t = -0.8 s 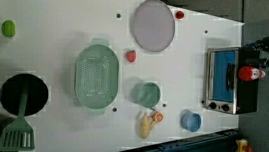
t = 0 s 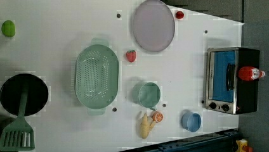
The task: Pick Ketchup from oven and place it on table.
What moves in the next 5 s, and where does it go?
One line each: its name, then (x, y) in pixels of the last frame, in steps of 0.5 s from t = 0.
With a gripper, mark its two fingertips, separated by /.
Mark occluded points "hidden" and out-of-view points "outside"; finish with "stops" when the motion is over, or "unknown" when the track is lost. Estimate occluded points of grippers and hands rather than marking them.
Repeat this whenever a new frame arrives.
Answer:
red ketchup bottle: (250, 73) (250, 73) (250, 73) (250, 73) (250, 74) (250, 75) hidden hidden hidden hidden (194, 68)
robot gripper: outside (261, 72)/(266, 93) outside outside (251, 65)/(252, 84) (247, 68)/(248, 81) outside outside outside outside (183, 70)/(195, 83)

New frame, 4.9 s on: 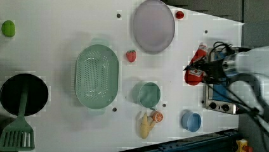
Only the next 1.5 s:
red ketchup bottle: (196, 67) (189, 70) (183, 72) (176, 73)
robot gripper: (184, 69)/(197, 82) (179, 70)/(191, 83) (177, 70)/(188, 84) (185, 66)/(195, 81)

